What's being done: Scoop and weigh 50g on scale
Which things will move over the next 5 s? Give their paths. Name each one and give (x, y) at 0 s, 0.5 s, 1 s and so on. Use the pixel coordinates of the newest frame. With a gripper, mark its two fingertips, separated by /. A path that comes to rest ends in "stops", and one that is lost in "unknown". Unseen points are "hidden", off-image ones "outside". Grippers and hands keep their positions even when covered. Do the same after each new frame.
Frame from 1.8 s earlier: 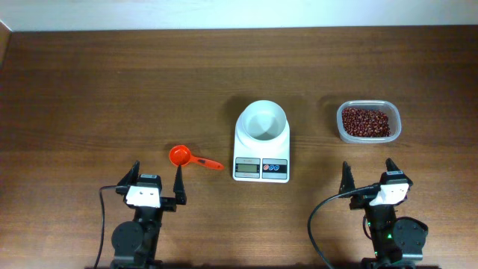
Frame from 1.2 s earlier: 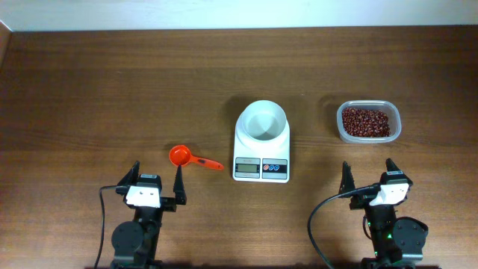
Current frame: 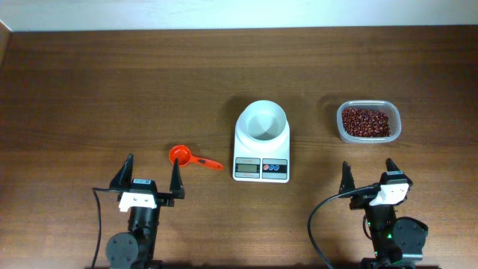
orange measuring scoop: (193, 158) (193, 158) (193, 158) (193, 158) (193, 158) (192, 159) (192, 160) (197, 164) (201, 166) stops
robot's left gripper: (133, 154)/(175, 158) (75, 143)/(134, 141) (132, 127)/(176, 132) (166, 154)/(200, 145) (163, 177)/(180, 153) (172, 176)/(183, 160) (173, 169)/(180, 160) (184, 167)/(185, 167) (187, 178)/(196, 161) (175, 165)/(187, 156) (182, 166)/(190, 160)

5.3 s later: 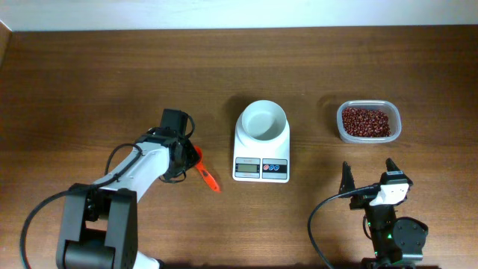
orange measuring scoop: (202, 167) (195, 162) (183, 162) (180, 170) (179, 179) (184, 178) (194, 176) (209, 180) (228, 185) (232, 185) (243, 187)
robot's left gripper: (181, 167)/(189, 162) (182, 160)/(182, 160) (160, 164)/(160, 163) (160, 177)/(160, 177) (159, 188)/(159, 188) (162, 189)/(162, 188) (175, 187)/(175, 186) (192, 192)/(192, 192) (205, 194)/(205, 194) (210, 191)/(210, 191) (204, 202)/(214, 180)
robot's right gripper: (346, 163)/(386, 160) (346, 163)/(386, 160) (346, 163)/(386, 160) (346, 163)/(386, 160) (346, 163)/(386, 160) (307, 195)/(319, 181) (306, 174)/(314, 169) (241, 183)/(251, 178) (235, 185)/(242, 184) (236, 186)/(239, 186) (238, 187)/(238, 187)

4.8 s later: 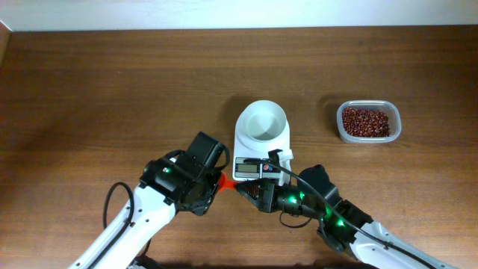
orange measuring scoop: (232, 185) (261, 191) (302, 170) (328, 154) (344, 147) (344, 147) (344, 148) (344, 148) (344, 148) (353, 140) (363, 132)
robot's left gripper: (210, 191)/(210, 191) (177, 215)/(191, 177) (201, 187)/(201, 187) (261, 171)/(261, 171) (268, 165)/(268, 165) (268, 164)/(268, 164) (266, 167)/(266, 167) (266, 165)/(266, 165) (266, 166)/(266, 166) (258, 179)/(258, 179) (174, 142)/(181, 138)
robot's right gripper: (238, 186)/(238, 186) (264, 194)/(264, 194) (314, 184)/(314, 184) (339, 165)/(340, 165) (349, 161)/(349, 161) (348, 162)/(348, 162) (348, 162)/(348, 162) (348, 162)/(348, 162) (348, 162)/(348, 162) (347, 163)/(347, 163) (369, 151)/(369, 151)

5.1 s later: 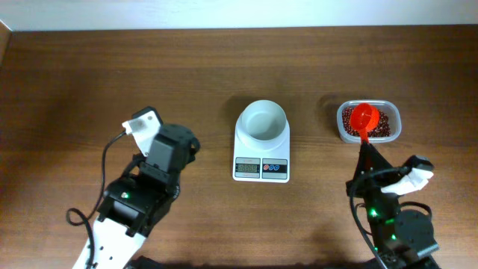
orange measuring scoop: (365, 130) (362, 125) (354, 155) (355, 163) (354, 162) (354, 161) (354, 161) (356, 148) hidden (382, 124) (375, 126)
robot's left gripper: (163, 140)/(172, 135) (186, 159)/(218, 189) (185, 155)/(214, 188) (184, 158)/(213, 191) (185, 157)/(211, 188) (188, 153)/(213, 185) stops
robot's right gripper: (366, 145)/(366, 145) (364, 139)/(364, 139) (350, 165)/(350, 165) (359, 174)/(359, 174) (360, 172)/(360, 172) (360, 172)/(360, 172) (360, 172)/(360, 172) (365, 165)/(365, 165) (367, 117)/(367, 117) (384, 117)/(384, 117) (372, 122)/(372, 122)

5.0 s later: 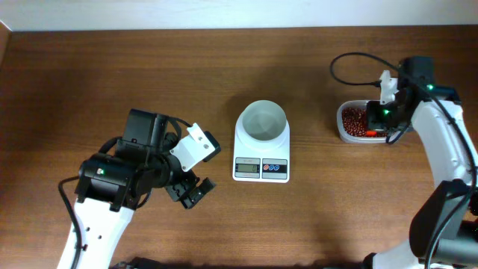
orange measuring scoop: (375, 126) (378, 123) (373, 126) (384, 126) (381, 125) (381, 123) (384, 121) (357, 119) (313, 121) (294, 119) (284, 117)
robot's right gripper: (372, 122)/(372, 122) (382, 122)/(382, 122) (373, 129)/(373, 129) (391, 131)/(391, 131) (388, 129)/(388, 129) (386, 128)/(386, 129) (396, 127)/(396, 127) (365, 123)/(366, 123) (326, 122)/(326, 123) (298, 122)/(298, 122) (291, 121)/(291, 121)

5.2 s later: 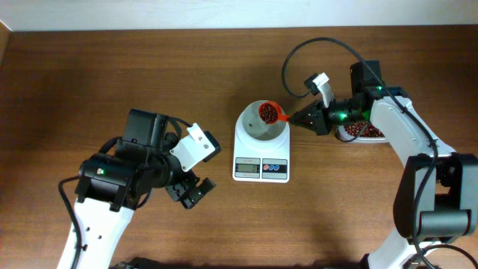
orange measuring scoop: (280, 116) (279, 118) (280, 116) (280, 116) (280, 117) (281, 119) (278, 123) (276, 122) (281, 116) (320, 112) (376, 114)
robot's right gripper: (291, 119)/(291, 119) (290, 120)/(290, 120) (292, 119)/(292, 119) (290, 119)/(290, 119) (292, 118)/(292, 118) (292, 120)/(292, 120) (286, 123)/(286, 123) (285, 124)/(286, 124) (284, 121)/(284, 121) (336, 106)/(336, 106) (382, 129)/(382, 129)

